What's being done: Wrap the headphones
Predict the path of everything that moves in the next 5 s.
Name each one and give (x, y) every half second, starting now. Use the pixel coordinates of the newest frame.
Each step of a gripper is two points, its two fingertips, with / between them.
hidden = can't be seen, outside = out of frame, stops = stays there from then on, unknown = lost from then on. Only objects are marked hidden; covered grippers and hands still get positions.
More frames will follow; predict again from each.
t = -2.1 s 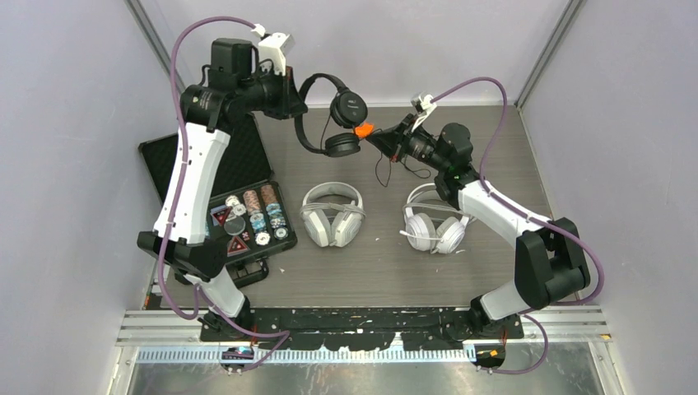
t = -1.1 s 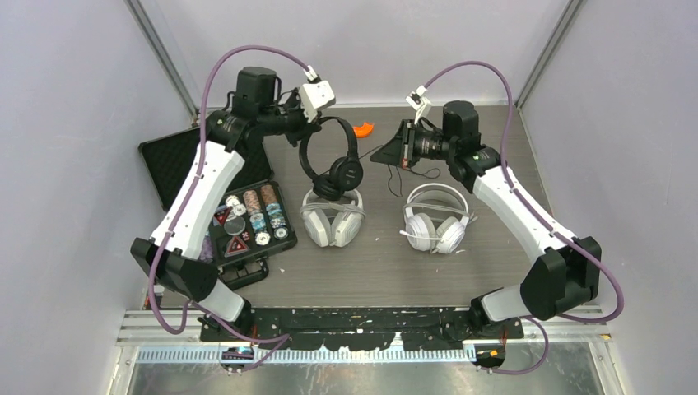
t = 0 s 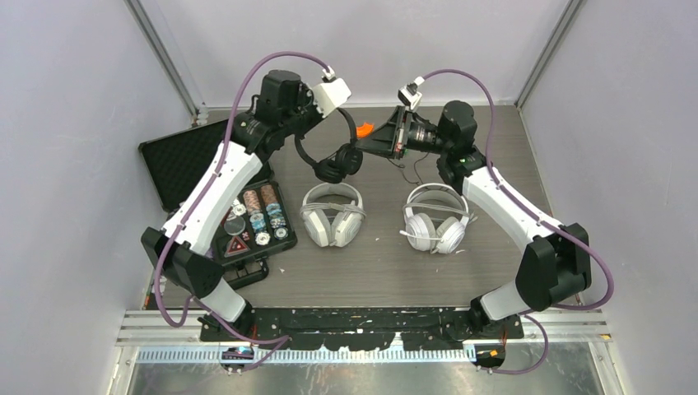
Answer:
black wired headphones: (330, 147) (329, 147) (329, 155) (332, 158) (330, 152) (330, 143) (334, 128) (336, 118) (335, 101) stops
robot's left gripper: (312, 113)/(313, 114) (307, 118)/(308, 119) (308, 127)/(309, 128) (309, 131)/(310, 132) (304, 128)/(305, 129) (302, 122)/(303, 123) (300, 117)/(302, 117) (299, 115)/(301, 115) (299, 106)/(301, 106) stops
robot's right gripper: (356, 145)/(356, 146) (353, 129)/(353, 129) (352, 126)/(352, 126) (356, 127)/(357, 127) (360, 128)/(360, 129) (325, 140)/(326, 140) (318, 152)/(319, 152) (334, 153)/(335, 152) (328, 165)/(330, 164) (331, 175)/(337, 170) (320, 176)/(330, 166)

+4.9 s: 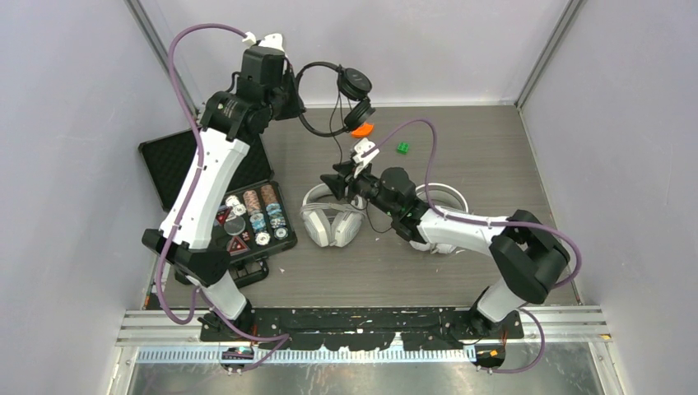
black wired headphones: (336, 98) (338, 99) (342, 105) (339, 104) (339, 141) (337, 163) (334, 169) (333, 161) (334, 159) (333, 155) (336, 147)
robot's left gripper: (299, 103)/(300, 103) (303, 104)/(304, 104) (309, 105)/(311, 105) (302, 103)/(303, 103) (316, 129)/(317, 130) (323, 132)/(323, 134) (327, 129)/(327, 131) (321, 122)/(321, 124) (317, 122)/(318, 124) (312, 122)/(313, 123) (309, 123)/(311, 124)
robot's right gripper: (321, 176)/(332, 166) (333, 173)/(333, 172) (355, 154)/(355, 154) (370, 149)/(370, 149) (374, 152)/(374, 152) (371, 171)/(371, 171) (367, 175)/(367, 175) (363, 163)/(363, 163) (353, 151)/(353, 152) (341, 149)/(341, 150) (328, 156)/(328, 156)

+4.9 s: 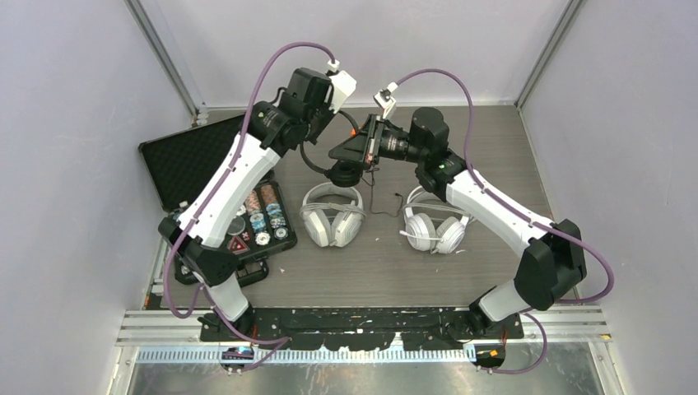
black wired headphones: (335, 150) (340, 135) (346, 119) (353, 111) (359, 110) (362, 107) (361, 104) (359, 101) (358, 98) (359, 94) (361, 90)
robot's left gripper: (311, 123)/(312, 124) (309, 118)/(311, 118) (310, 112)/(311, 112) (312, 104)/(314, 105) (322, 106)/(323, 106) (323, 105)/(324, 106) (325, 101)/(326, 101) (325, 101)/(327, 101) (321, 99)/(322, 99) (321, 93)/(323, 93) (324, 90)/(325, 90)
robot's right gripper: (329, 155)/(329, 155) (330, 163)/(331, 163) (335, 169)/(337, 168) (345, 172)/(347, 171) (349, 176)/(356, 171) (347, 173)/(356, 166) (356, 176)/(368, 167) (364, 182)/(375, 168) (371, 190)/(382, 170) (373, 185)/(387, 170) (344, 191)/(357, 177)

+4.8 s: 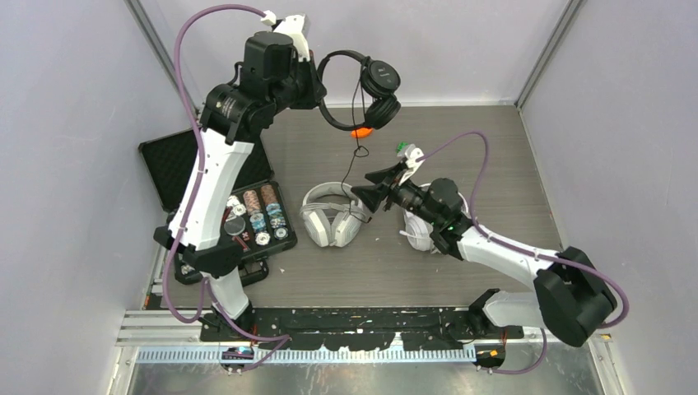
black wired headphones: (360, 91) (362, 90) (323, 64) (296, 43) (308, 62) (326, 99) (336, 137) (345, 175) (337, 178) (336, 170) (337, 158)
robot's left gripper: (323, 89)/(324, 89) (326, 89)/(327, 89) (297, 73)/(299, 73) (261, 54)/(262, 53) (287, 74)/(287, 74) (316, 106)/(317, 106) (337, 147)/(338, 148) (327, 153)/(328, 154) (315, 151)/(316, 152) (313, 147)/(314, 148) (308, 144)/(310, 145)
robot's right gripper: (352, 188)/(365, 174) (336, 185)/(349, 171) (358, 178)/(358, 178) (428, 158)/(428, 158) (439, 142)/(439, 142) (444, 120)/(444, 120) (448, 101)/(448, 101) (436, 101)/(436, 101) (423, 105)/(423, 105) (399, 102)/(399, 102) (367, 117)/(367, 117)

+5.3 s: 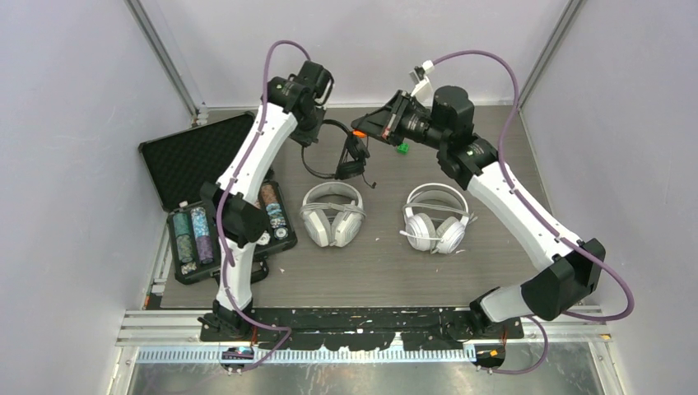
black wired headphones: (337, 151) (335, 126) (333, 101) (337, 92) (340, 98) (342, 110) (348, 116) (349, 118) (352, 115) (351, 111) (332, 95)
robot's left gripper: (304, 144)/(305, 144) (299, 129)/(301, 128) (301, 112)/(302, 111) (312, 103)/(313, 102) (314, 108)/(315, 107) (313, 117)/(314, 117) (316, 117)/(317, 117) (321, 125)/(322, 125) (324, 120)/(325, 120) (322, 117)/(324, 117) (297, 98)/(298, 97)
robot's right gripper: (353, 125)/(353, 125) (335, 142)/(335, 142) (341, 160)/(341, 160) (348, 163)/(348, 163) (360, 163)/(361, 163) (366, 167)/(366, 167) (362, 170)/(363, 169) (355, 183)/(357, 181) (347, 188)/(350, 185) (349, 188)/(349, 188) (363, 187)/(363, 187)

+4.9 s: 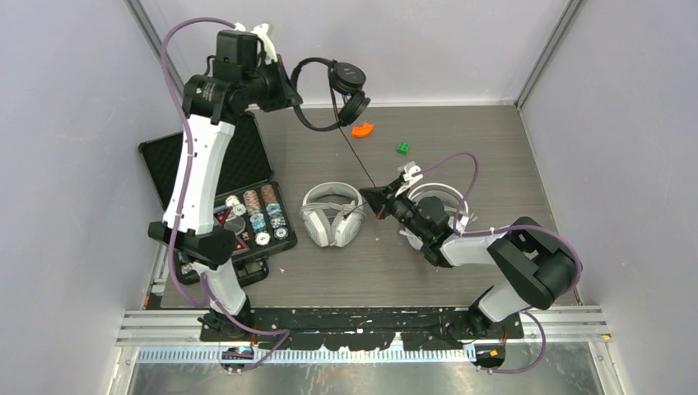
black wired headphones: (332, 94) (337, 106) (347, 166) (348, 172) (343, 166) (340, 159) (342, 150) (346, 139) (350, 134) (358, 133) (363, 131)
robot's left gripper: (299, 100)/(300, 100) (310, 110)/(311, 110) (324, 148)/(325, 148) (331, 136)/(331, 137) (323, 128)/(324, 129) (316, 126)/(317, 127) (312, 127)/(313, 128) (308, 128)/(310, 129) (310, 128)/(311, 129) (319, 132)/(320, 132) (323, 132)/(324, 131)
robot's right gripper: (362, 188)/(362, 188) (377, 171)/(377, 171) (389, 153)/(389, 153) (393, 169)/(393, 169) (375, 161)/(375, 161) (358, 158)/(358, 158) (355, 156)/(356, 156) (352, 155)/(354, 155) (353, 155)/(355, 156) (366, 159)/(371, 160) (362, 158)/(362, 158)

